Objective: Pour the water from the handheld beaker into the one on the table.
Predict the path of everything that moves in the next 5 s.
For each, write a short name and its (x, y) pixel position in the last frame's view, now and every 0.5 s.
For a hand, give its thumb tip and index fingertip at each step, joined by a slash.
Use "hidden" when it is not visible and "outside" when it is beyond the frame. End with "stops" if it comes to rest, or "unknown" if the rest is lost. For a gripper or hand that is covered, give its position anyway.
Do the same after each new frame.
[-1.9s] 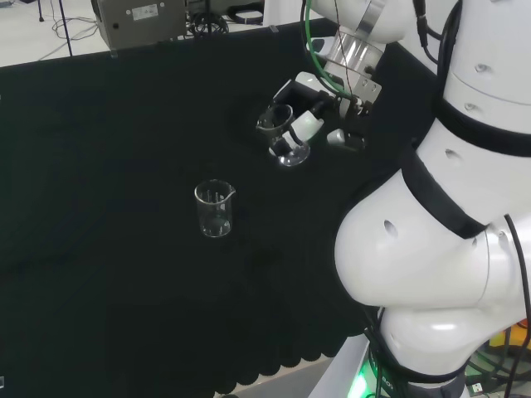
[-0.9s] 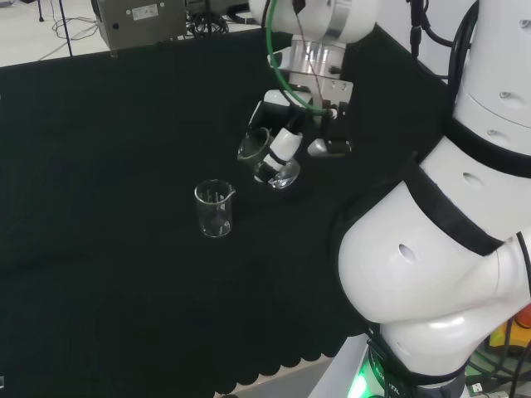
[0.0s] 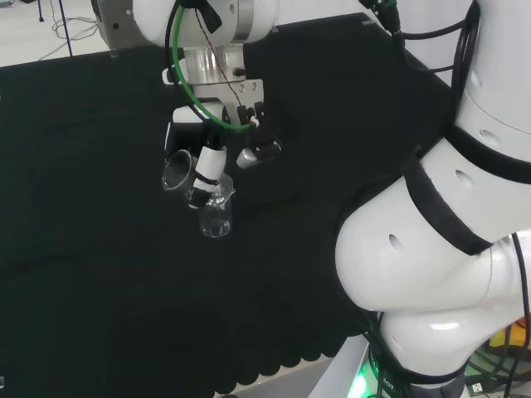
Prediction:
clear glass beaker: (197, 179) (237, 174) (273, 168) (268, 169) (262, 170) (258, 171) (256, 172) (254, 173) (252, 174) stops
five-fingered robot hand: (195, 204)/(182, 162) (231, 194)/(223, 157) (263, 188)/(262, 152) (258, 190)/(257, 153) (252, 191)/(252, 154) (248, 193)/(247, 154) (246, 194)/(244, 156) (245, 195)/(242, 157) (242, 196)/(240, 158) (241, 196)/(240, 158) (238, 197)/(236, 159)

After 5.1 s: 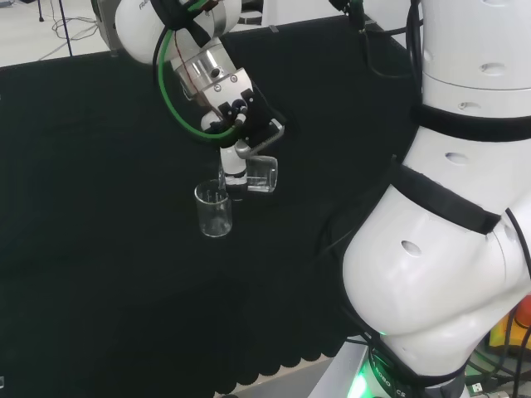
clear glass beaker: (247, 173) (243, 174) (243, 173) (244, 173) (242, 172) (240, 172) (239, 172) (238, 172) (236, 171) (234, 169) (233, 167)
five-fingered robot hand: (237, 197)/(235, 159) (233, 199)/(231, 161) (233, 200)/(230, 160) (234, 199)/(230, 160) (232, 198)/(228, 159) (231, 199)/(225, 160) (230, 199)/(224, 160) (229, 198)/(222, 160) (227, 198)/(220, 159) (225, 195)/(219, 158) (224, 193)/(219, 154)

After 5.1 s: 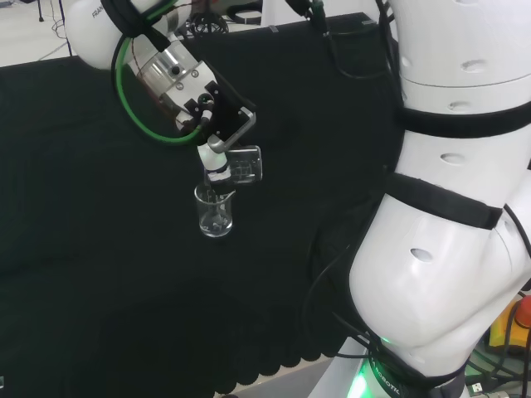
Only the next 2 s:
clear glass beaker: (233, 166) (233, 165) (237, 161) (241, 157) (244, 153)
five-fingered robot hand: (224, 192)/(219, 153) (225, 191)/(220, 151) (231, 186)/(224, 146) (238, 181)/(228, 141) (243, 177)/(231, 138)

